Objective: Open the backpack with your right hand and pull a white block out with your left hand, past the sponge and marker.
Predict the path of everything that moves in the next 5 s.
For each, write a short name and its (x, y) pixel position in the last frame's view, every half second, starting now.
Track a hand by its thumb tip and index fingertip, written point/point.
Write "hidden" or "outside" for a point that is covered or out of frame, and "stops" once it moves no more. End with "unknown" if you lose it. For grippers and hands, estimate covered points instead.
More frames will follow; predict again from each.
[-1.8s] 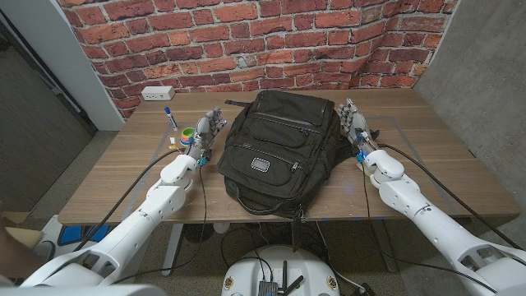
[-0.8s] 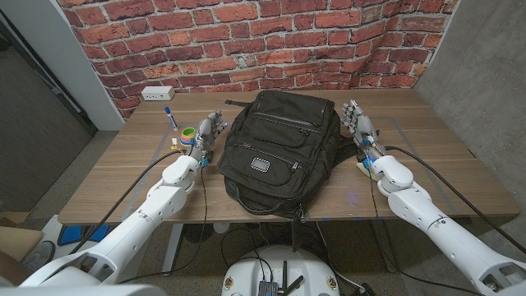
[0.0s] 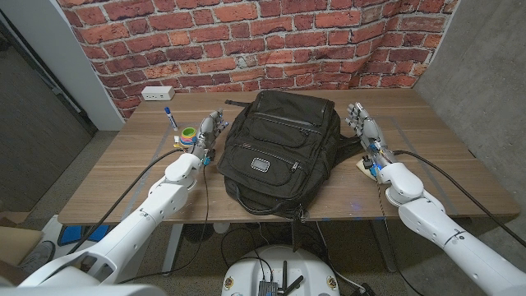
right hand: (347, 121)/(349, 108) (351, 122)/(354, 109) (353, 122)/(355, 110) (352, 123)/(352, 111) (346, 129)/(348, 113) (340, 136)/(344, 115) (334, 145)/(339, 120) (326, 160)/(334, 128) (318, 176)/(326, 139) (309, 189)/(316, 149) (300, 199)/(304, 158)

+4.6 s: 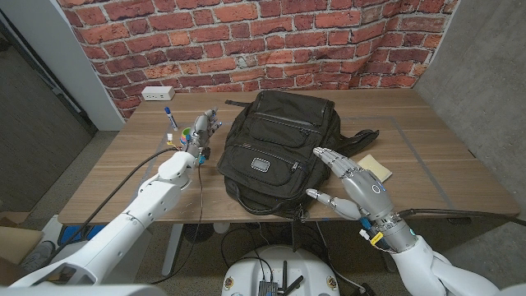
right hand: (307, 192)/(314, 150) (299, 200)/(301, 160) (291, 207)/(291, 166) (288, 210)/(286, 170) (288, 210)/(283, 172) (287, 208)/(282, 173) (287, 206)/(280, 173) (286, 203)/(279, 173) (285, 201)/(279, 174) (284, 198)/(280, 175) (285, 196)/(281, 177)

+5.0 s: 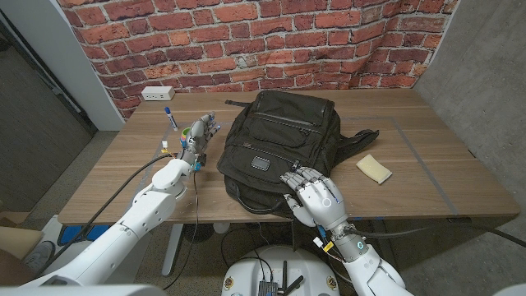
left hand: (219, 127)/(212, 115) (219, 127)/(211, 115) (217, 128)/(210, 116) (216, 129)/(210, 117) (217, 130)/(210, 118) (216, 131)/(210, 119) (216, 132)/(209, 120) (215, 133)/(209, 121) (216, 134)/(210, 122) stops
right hand: (285, 196)/(281, 177) (286, 192)/(283, 178) (287, 186)/(284, 176) (289, 180)/(286, 172) (293, 173)/(290, 165) (297, 165)/(295, 157) (300, 158)/(300, 150) (303, 150)/(304, 143) (305, 142)/(306, 135) (307, 134)/(308, 127) (309, 126)/(311, 119)

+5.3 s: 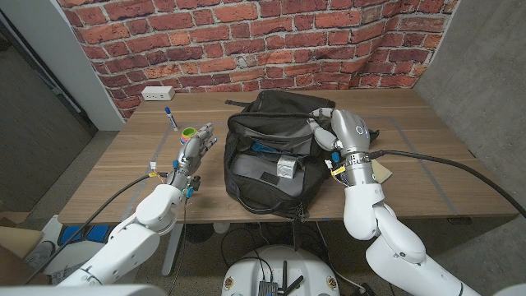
left hand: (216, 140)/(212, 127) (217, 143)/(213, 130) (219, 146)/(216, 132) (226, 143)/(222, 133) (238, 145)/(232, 133) (248, 148)/(242, 133) (258, 150)/(252, 133) (268, 154)/(262, 133) (274, 155)/(270, 132) (281, 158)/(280, 133) (287, 160)/(286, 134)
right hand: (310, 120)/(311, 113) (312, 113)/(315, 106) (314, 108)/(316, 101) (315, 105)/(318, 98) (315, 102)/(319, 94) (315, 98)/(319, 92) (316, 94)/(320, 88) (318, 90)/(321, 83) (320, 85)/(323, 78) (320, 81)/(324, 75) (320, 79)/(324, 73)

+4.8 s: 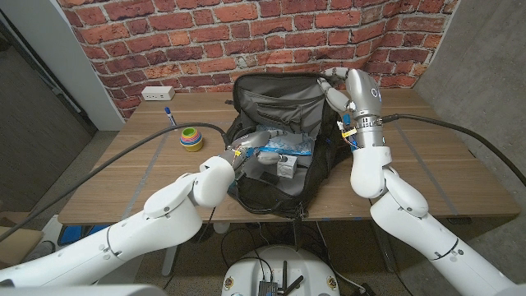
left hand: (286, 159)/(286, 133) (288, 162)/(286, 136) (287, 164)/(288, 139) (284, 167)/(289, 142) (284, 169)/(290, 145) (284, 171)/(290, 148) (286, 174)/(291, 150) (287, 176)/(292, 152) (286, 177)/(292, 153) stops

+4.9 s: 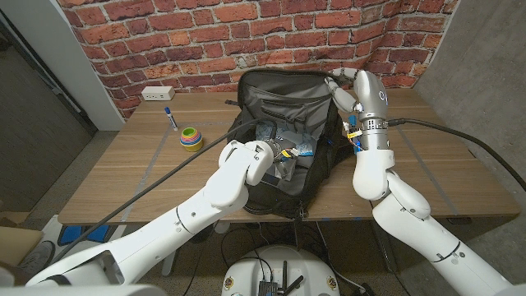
white block: (285, 169) (284, 169) (285, 169) (286, 168) (285, 166) (282, 164) (278, 163) (269, 161) (259, 159) (249, 156) (239, 153)
left hand: (284, 178)/(290, 155) (285, 178)/(289, 157) (285, 176)/(289, 156) (286, 175)/(289, 155) (285, 174)/(289, 154) (283, 172)/(286, 152) (279, 171)/(283, 150) (272, 170)/(276, 149) (263, 167)/(266, 146) (253, 163)/(255, 143) (242, 160)/(244, 140)

